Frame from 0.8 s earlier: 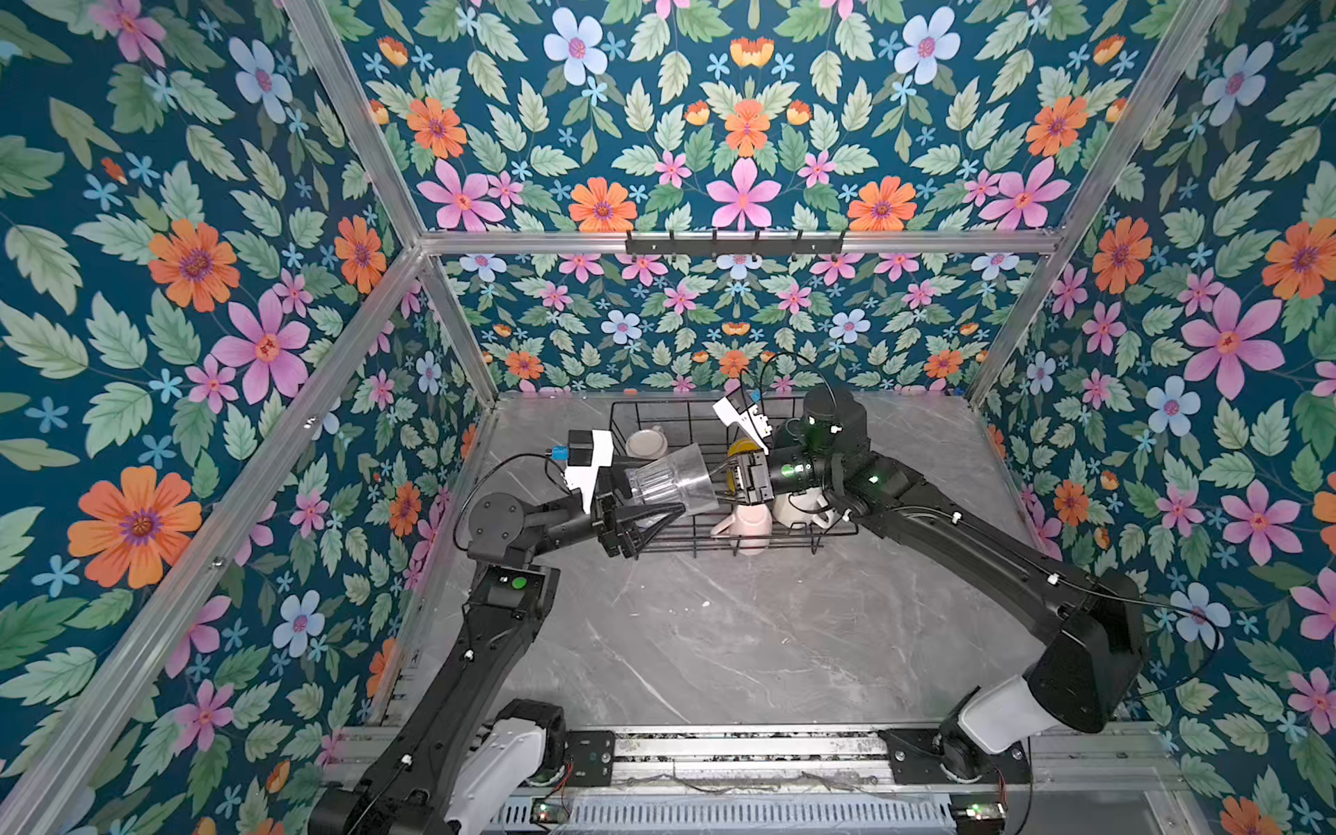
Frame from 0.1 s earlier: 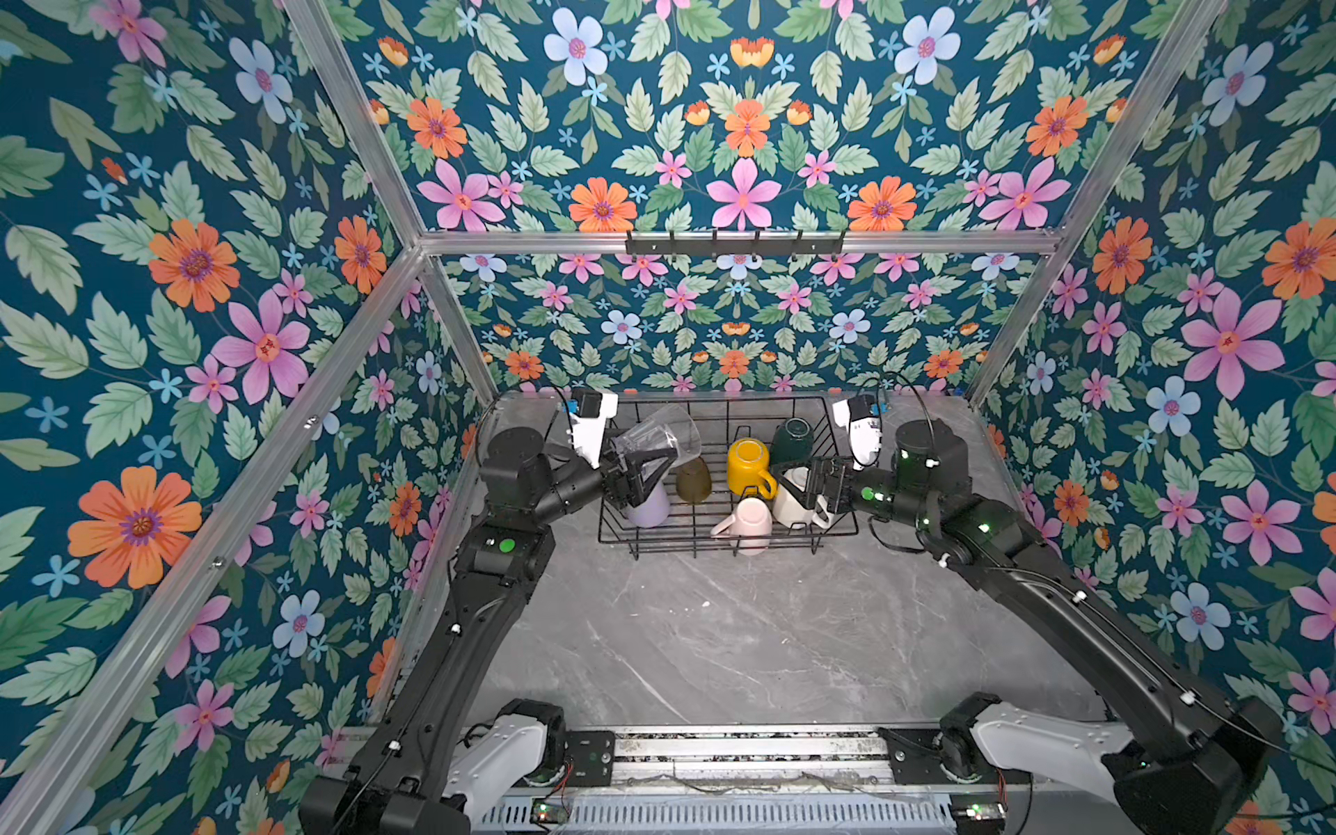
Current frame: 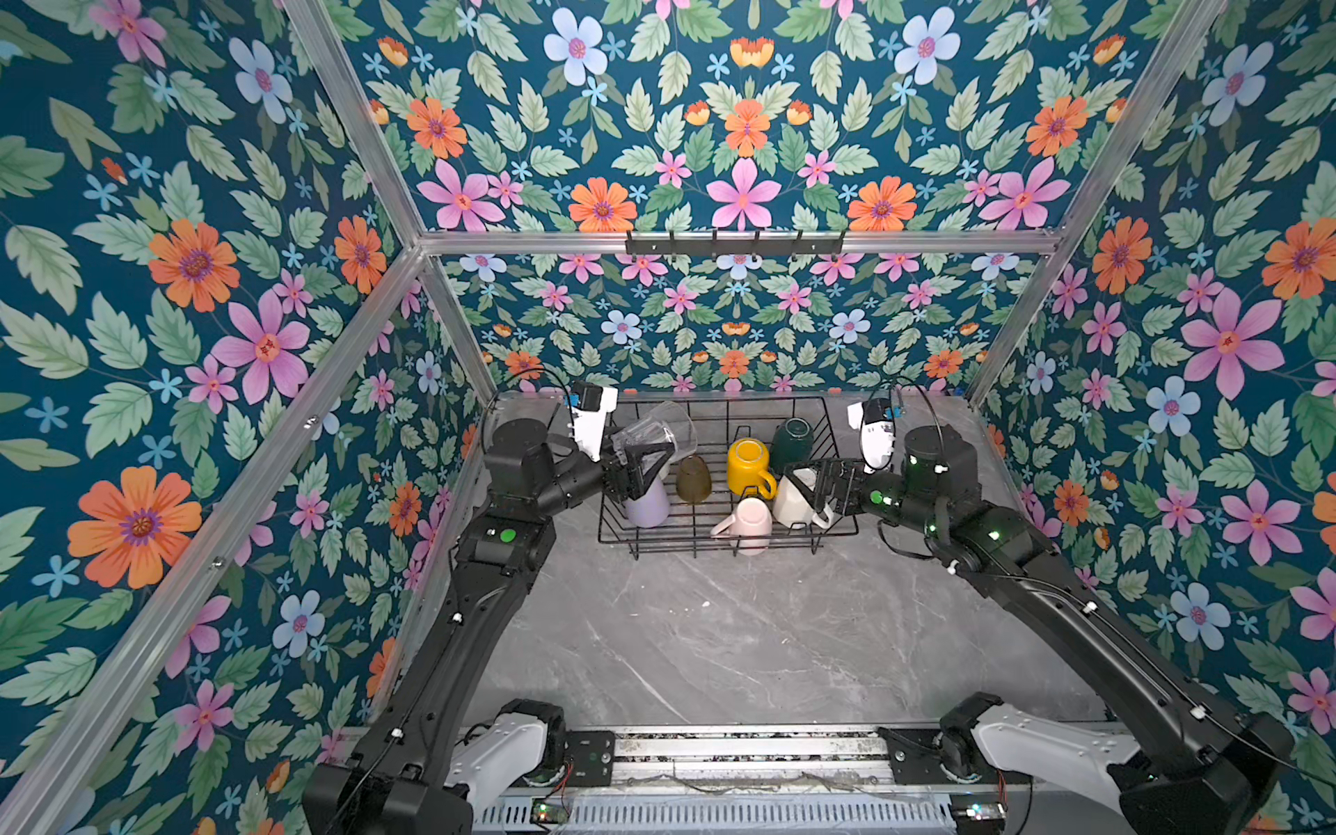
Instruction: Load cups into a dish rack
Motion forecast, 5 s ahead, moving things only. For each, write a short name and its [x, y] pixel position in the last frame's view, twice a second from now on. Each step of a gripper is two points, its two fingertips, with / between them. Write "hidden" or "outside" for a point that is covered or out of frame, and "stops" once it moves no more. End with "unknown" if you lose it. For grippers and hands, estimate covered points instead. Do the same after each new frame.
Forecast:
clear plastic cup: [660, 434] [669, 449] [677, 463] [687, 476] [693, 487] [697, 497] stops
robot's left gripper: [644, 432]/[672, 446] [654, 445]/[686, 452] [669, 460]/[704, 468] [673, 473]/[708, 485] [674, 485]/[708, 499] [675, 498]/[708, 512] [677, 502]/[709, 516] [677, 500]/[712, 515] [677, 492]/[716, 508] [649, 450]/[701, 466] [532, 492]/[589, 486]
robot's right gripper: [786, 468]/[824, 468] [813, 470]/[858, 471] [814, 476]/[860, 476] [815, 481]/[861, 482] [817, 484]/[862, 484] [817, 487]/[863, 487] [818, 488]/[864, 488] [819, 488]/[865, 488] [820, 487]/[866, 488] [836, 481]/[882, 485] [873, 510]/[926, 518]

